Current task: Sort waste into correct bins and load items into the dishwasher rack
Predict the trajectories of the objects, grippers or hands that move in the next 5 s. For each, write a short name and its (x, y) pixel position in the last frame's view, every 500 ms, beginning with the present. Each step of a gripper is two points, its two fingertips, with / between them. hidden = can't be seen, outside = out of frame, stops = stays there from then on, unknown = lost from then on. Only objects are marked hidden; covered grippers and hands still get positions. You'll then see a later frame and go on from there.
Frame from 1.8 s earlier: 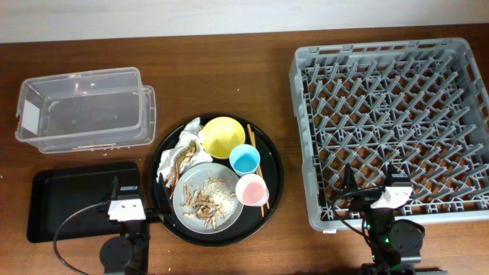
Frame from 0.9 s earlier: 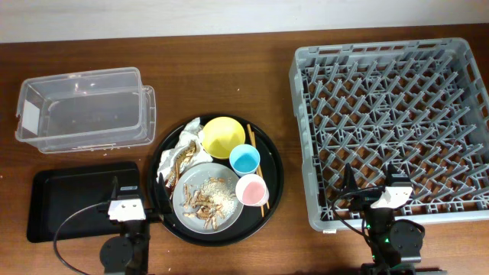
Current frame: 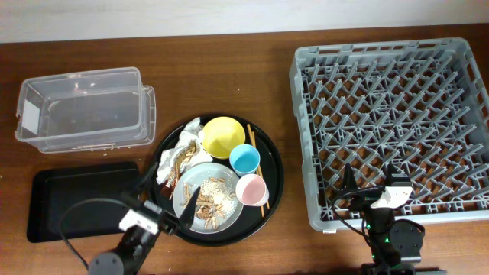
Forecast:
gold wrapper: (180, 163) (180, 163) (180, 163) (180, 163) (179, 166) (153, 156) (109, 139) (66, 123) stops
large white napkin: (182, 160) (182, 160) (182, 160) (182, 160) (182, 160) (182, 160) (182, 160) (182, 160) (182, 160) (182, 140) (136, 109)
small white napkin: (191, 137) (191, 137) (191, 137) (191, 137) (191, 137) (191, 137) (191, 137) (191, 137) (191, 137) (187, 142) (185, 144)
robot's left gripper: (158, 166)/(199, 189) (185, 139)/(214, 156) (169, 137)/(196, 143) (173, 151)/(189, 155) (181, 152)/(181, 152) (167, 100)/(167, 100) (52, 84)/(78, 60) (151, 129)/(165, 128) (167, 152)/(180, 154) (168, 137)/(168, 137) (112, 69)/(112, 69)

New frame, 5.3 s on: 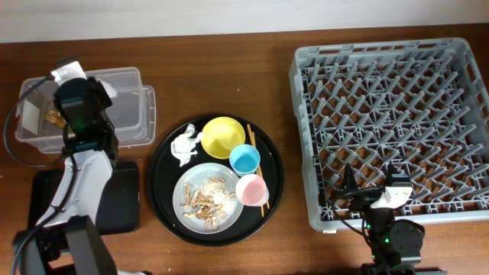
large white napkin: (102, 93) (110, 98) (119, 102) (124, 105) hidden (122, 107) stops
small white napkin: (185, 144) (186, 144) (187, 144) (173, 125) (138, 75) (124, 105) stops
robot's left gripper: (61, 82)/(80, 75) (91, 75)/(115, 70) (168, 138)/(184, 140) (172, 140)/(185, 141) (125, 82)/(125, 82) (91, 91)/(108, 87) (114, 95)/(114, 95) (152, 132)/(183, 133) (203, 128)/(223, 138) (177, 149)/(203, 150) (182, 132)/(206, 127)

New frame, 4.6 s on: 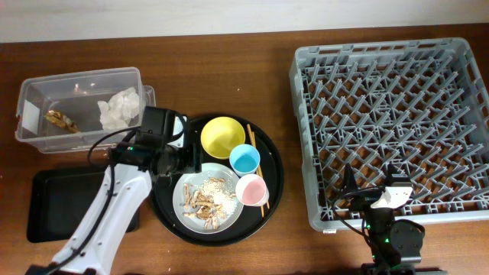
robot's left gripper: (175, 157)/(201, 156) (184, 136)/(207, 131) (184, 139)/(206, 134) (184, 139)/(198, 135) (157, 118)/(184, 111) (86, 144)/(126, 120) stops
robot's right gripper: (349, 164)/(388, 165) (349, 164)/(388, 165) (349, 164)/(388, 165) (349, 164)/(388, 165) (349, 164)/(388, 165) (317, 181)/(336, 172) (317, 167)/(339, 161) (222, 188)/(259, 174) (216, 197)/(247, 185) (238, 194)/(247, 192) (275, 158)/(275, 158)

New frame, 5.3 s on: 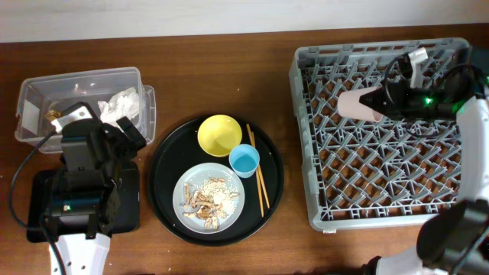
pink cup: (360, 105) (357, 112) (354, 119) (370, 134) hidden (370, 134) stops
blue cup: (244, 160) (244, 160) (244, 160) (244, 160) (244, 160) hidden (276, 140) (322, 143) (339, 143) (345, 143) (351, 138)
robot's right gripper: (358, 101)/(358, 101) (359, 94)/(359, 94) (362, 115)/(362, 116) (403, 142)/(405, 145) (260, 143)/(283, 131) (227, 169)/(241, 163) (262, 137)/(262, 137) (356, 144)/(356, 144) (351, 137)/(351, 137) (373, 163)/(375, 165) (343, 141)/(347, 142)

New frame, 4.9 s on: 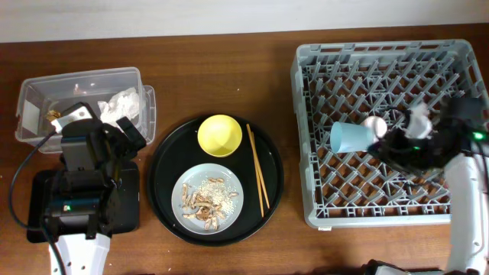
blue cup: (351, 137) (348, 139) (331, 180) (331, 180) (331, 180) (331, 180) (331, 180) (331, 180) hidden hidden (331, 180)
wooden chopstick: (258, 167) (258, 167) (258, 167) (258, 167) (263, 162) (286, 138) (309, 114) (321, 104) (314, 117) stops
wooden chopstick: (258, 174) (258, 174) (258, 174) (258, 174) (258, 174) (258, 174) (258, 174) (258, 174) (258, 174) (258, 174) (283, 135)
robot's right gripper: (370, 150)/(379, 156) (339, 130)/(339, 130) (342, 137)/(342, 137) (253, 156)/(273, 153) (257, 165)/(268, 163) (255, 162)/(258, 162) (294, 116)/(295, 116) (317, 101)/(324, 101) (248, 170)/(258, 169) (253, 172)/(262, 171) (286, 123)/(286, 123)

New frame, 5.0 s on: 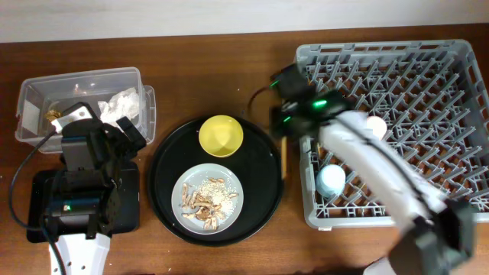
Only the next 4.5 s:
wooden chopstick: (283, 135) (305, 123) (314, 119) stops
robot's left gripper: (86, 144)/(126, 121) (86, 144)/(126, 121) (86, 144)/(126, 121) (86, 144)/(126, 121) (86, 144)/(126, 121) (86, 144)/(126, 121) (86, 144)/(126, 121) (107, 141)/(146, 122) (223, 173)/(252, 175) (232, 188)/(250, 189)
robot's right gripper: (286, 123)/(286, 123) (321, 99)/(324, 99) (318, 112)/(336, 115) (439, 140)/(481, 171) stops

